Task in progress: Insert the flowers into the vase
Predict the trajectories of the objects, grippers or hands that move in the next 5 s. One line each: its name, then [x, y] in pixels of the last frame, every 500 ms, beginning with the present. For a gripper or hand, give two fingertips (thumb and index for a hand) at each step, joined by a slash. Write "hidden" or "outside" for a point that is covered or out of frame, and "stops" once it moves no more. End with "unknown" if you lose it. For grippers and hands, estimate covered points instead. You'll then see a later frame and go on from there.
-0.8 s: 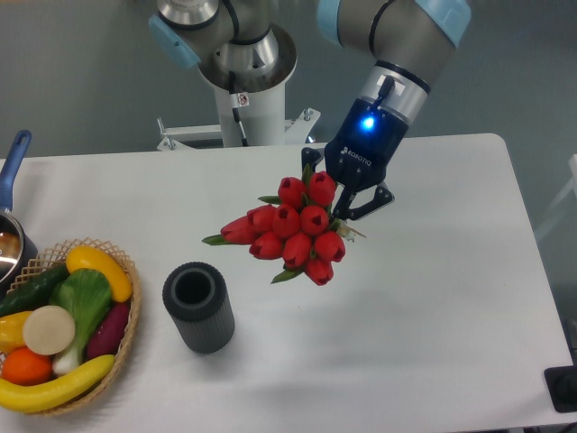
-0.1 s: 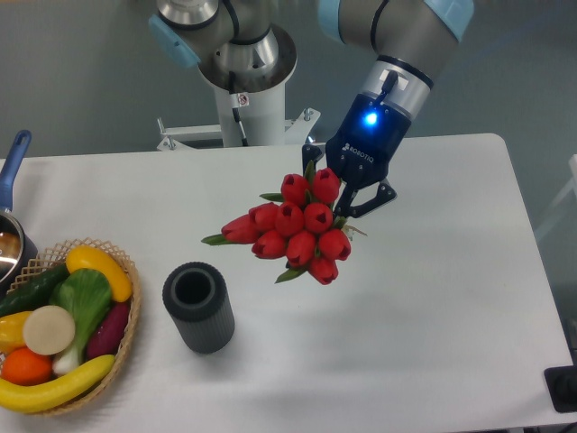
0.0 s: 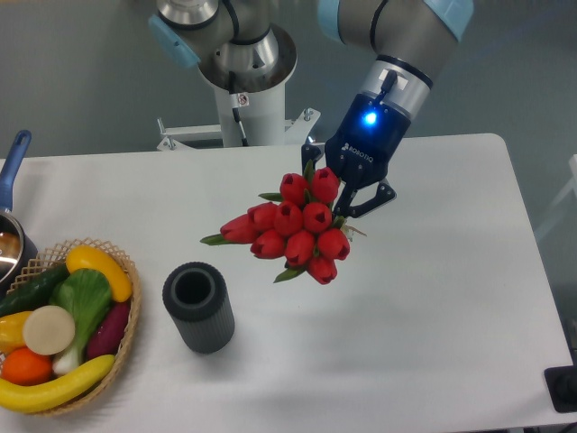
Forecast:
red tulip bouquet: [293, 226] [271, 208] [229, 188] [177, 180] [142, 193] [133, 214] [145, 240] [156, 260] [163, 273] [166, 278] [172, 288]
gripper: [323, 236]/[310, 228] [306, 234]/[293, 226] [260, 224]/[248, 213] [203, 221]/[193, 210] [159, 227]/[151, 214] [156, 245]/[148, 232] [165, 264]/[158, 251] [174, 281]/[167, 269] [177, 288]/[170, 276] [181, 293]/[174, 281] [188, 300]/[179, 284]

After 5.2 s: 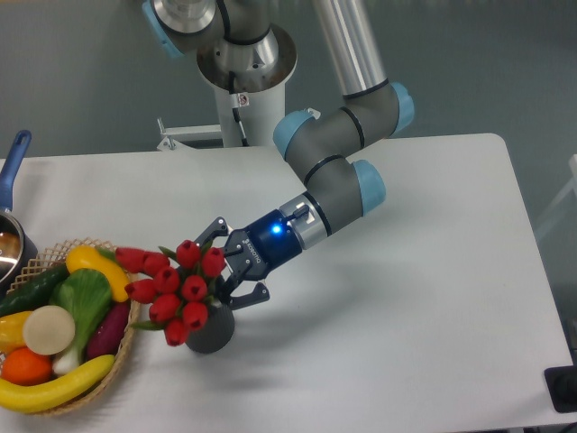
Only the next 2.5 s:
red tulip bouquet: [175, 293] [170, 292] [170, 292] [176, 283] [189, 286] [194, 303]
dark grey ribbed vase: [199, 308] [199, 308] [199, 308] [206, 300] [219, 303] [224, 318]
human hand: outside outside [139, 419]/[183, 383] [185, 339]/[245, 306] [199, 337]/[254, 305] [202, 354]/[259, 318]
gripper: [196, 307]/[180, 279] [214, 314]/[186, 266] [250, 291]/[216, 249] [341, 231]/[294, 205] [395, 186]/[347, 168] [417, 138]/[382, 115]

